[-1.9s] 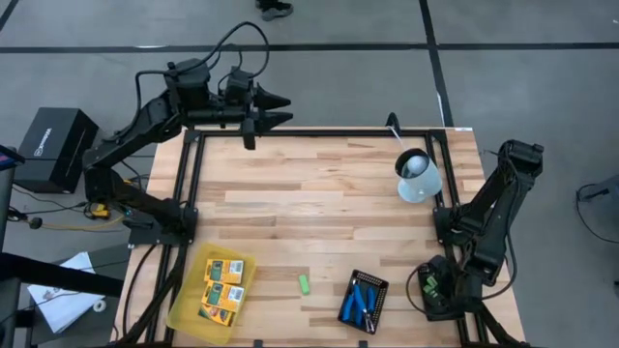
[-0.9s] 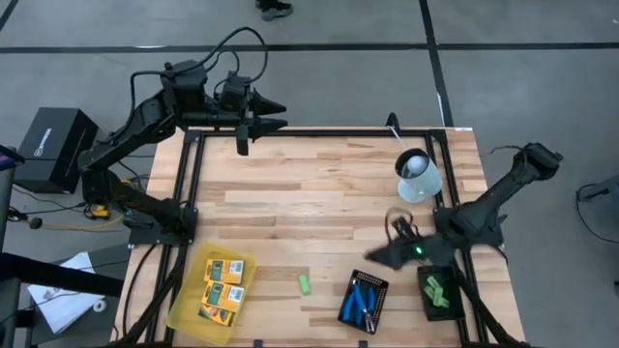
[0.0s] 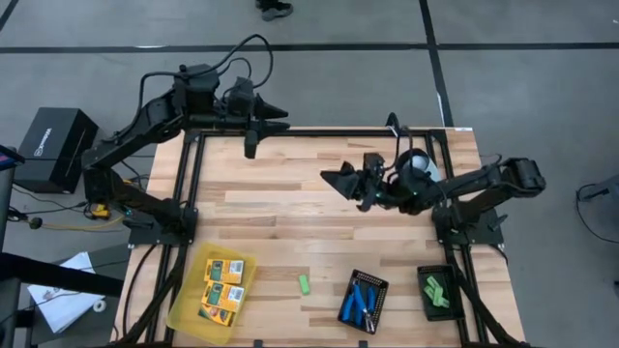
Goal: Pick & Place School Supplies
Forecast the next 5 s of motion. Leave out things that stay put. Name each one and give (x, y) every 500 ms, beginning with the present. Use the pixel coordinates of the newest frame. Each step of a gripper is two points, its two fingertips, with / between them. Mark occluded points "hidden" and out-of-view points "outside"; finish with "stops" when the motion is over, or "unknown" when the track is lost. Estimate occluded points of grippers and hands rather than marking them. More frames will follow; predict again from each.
robot's left gripper: (287, 114)/(289, 124) (283, 102)/(285, 105) (294, 126)/(294, 127) (313, 179)/(313, 179) (303, 230)/(303, 230) (288, 257)/(288, 257) (288, 271)/(288, 271) (293, 256)/(289, 261) (291, 270)/(285, 275) (304, 272)/(297, 277) (310, 274)/(302, 279)
robot's right gripper: (323, 176)/(321, 174) (312, 152)/(312, 150) (307, 170)/(307, 168) (317, 177)/(317, 174) (327, 154)/(327, 151) (325, 189)/(325, 189) (320, 179)/(320, 179) (319, 173)/(319, 172) (323, 146)/(323, 144) (322, 141)/(323, 140) (322, 140)/(322, 138)

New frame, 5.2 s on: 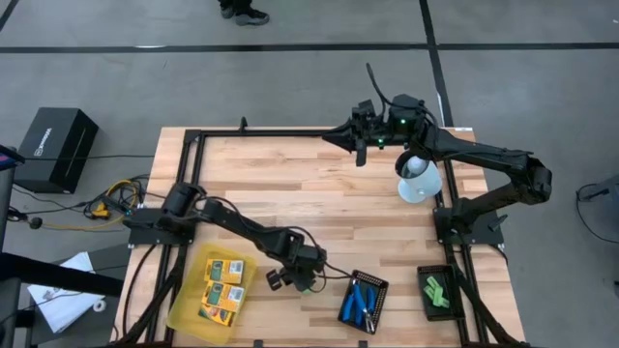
green eraser: (304, 284) hidden hidden hidden (329, 253) (342, 234) (351, 204) (350, 174) (350, 144) (347, 142) (345, 141)
robot's left gripper: (308, 276)/(299, 281) (305, 284)/(296, 288) (304, 288)/(297, 292) (303, 286)/(300, 288) (316, 264)/(314, 266) (341, 240)/(340, 244) (356, 185)/(356, 188) (349, 144)/(350, 147) (346, 143)/(347, 146) (348, 139)/(349, 142) (350, 137)/(351, 140)
robot's right gripper: (322, 137)/(322, 135) (322, 136)/(322, 134) (322, 135)/(322, 133) (322, 133)/(322, 131) (328, 113)/(328, 111) (365, 89)/(366, 87) (416, 121)/(417, 119) (390, 144)/(393, 141) (355, 146)/(359, 141) (351, 144)/(355, 140) (347, 139)/(351, 136)

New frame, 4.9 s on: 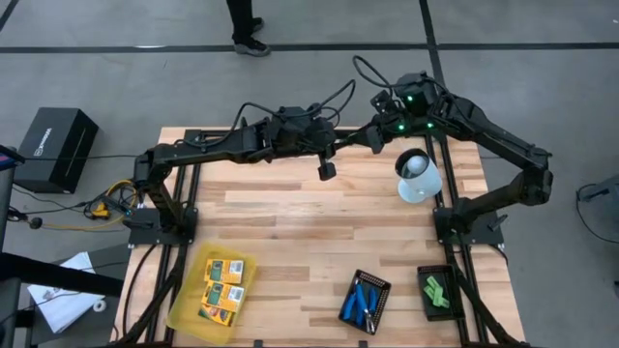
green eraser: (345, 141) (344, 140) (346, 137) (357, 131) (398, 166) (423, 225) (427, 255) (429, 268) (432, 282) (434, 288) (435, 291)
robot's left gripper: (350, 137)/(351, 140) (349, 136)/(350, 139) (348, 129)/(349, 134) (341, 106)/(348, 124) (336, 104)/(341, 119) (330, 100)/(337, 113) (333, 105)/(339, 119) (334, 109)/(340, 122) (333, 112)/(338, 126) (325, 109)/(330, 122) (254, 76)/(257, 87)
robot's right gripper: (347, 140)/(351, 136) (349, 138)/(349, 137) (348, 138)/(349, 137) (358, 134)/(359, 134) (387, 147)/(388, 146) (424, 215)/(424, 214) (429, 265)/(430, 264) (432, 287)/(432, 287) (435, 299)/(439, 296) (413, 289)/(422, 281) (405, 201)/(410, 194)

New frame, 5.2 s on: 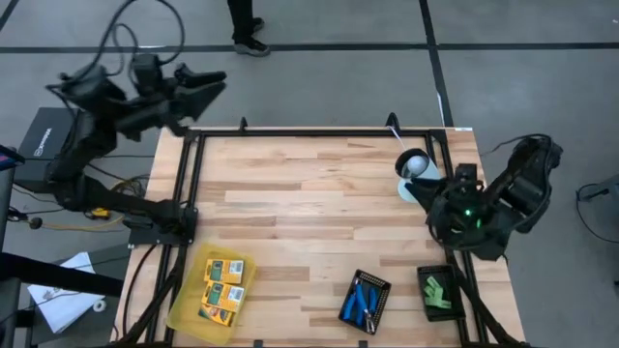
robot's left gripper: (227, 73)/(226, 82) (185, 104)/(177, 120) (144, 112)/(138, 128) (180, 145)/(176, 157) (202, 149)/(199, 158) (212, 153)/(208, 162) (208, 153)/(203, 163) (214, 168)/(209, 178) (242, 181)/(242, 188) stops
robot's right gripper: (407, 184)/(412, 179) (409, 180)/(414, 172) (443, 180)/(444, 166) (425, 204)/(424, 196) (425, 170)/(429, 162) (438, 184)/(436, 173) (445, 187)/(444, 174) (422, 186)/(425, 177) (411, 199)/(414, 191) (408, 204)/(412, 196) (403, 207)/(407, 200)

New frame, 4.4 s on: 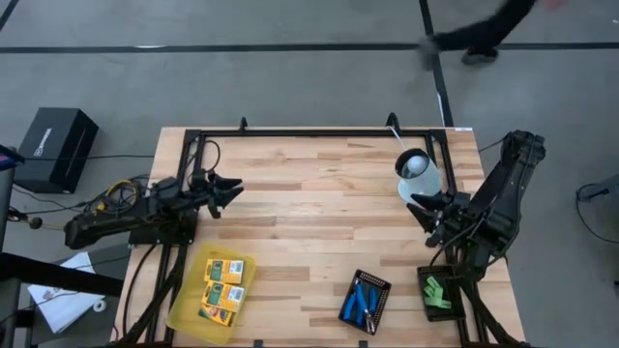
robot's right gripper: (409, 203)/(412, 195) (405, 206)/(408, 198) (404, 192)/(408, 187) (394, 197)/(396, 191) (392, 220)/(388, 212) (390, 214)/(387, 204) stops

